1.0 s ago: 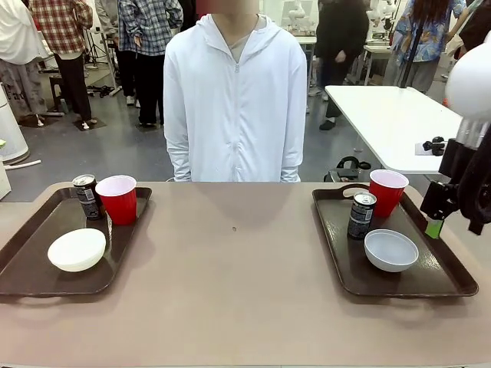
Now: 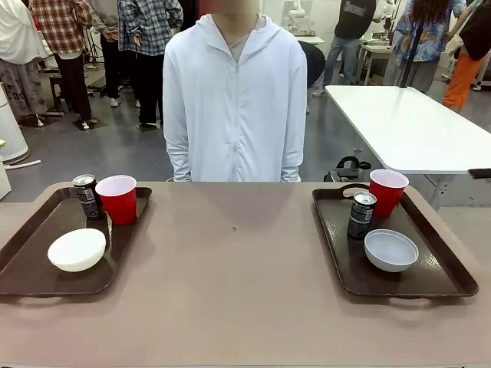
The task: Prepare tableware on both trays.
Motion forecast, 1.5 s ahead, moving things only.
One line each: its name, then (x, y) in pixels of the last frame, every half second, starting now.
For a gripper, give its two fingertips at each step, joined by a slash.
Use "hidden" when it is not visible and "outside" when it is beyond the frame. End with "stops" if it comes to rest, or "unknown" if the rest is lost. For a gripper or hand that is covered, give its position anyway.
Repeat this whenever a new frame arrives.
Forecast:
robot's right gripper: (473, 172)/outside (465, 197)/(482, 162) (465, 198)/(476, 166) (465, 198)/(477, 166)

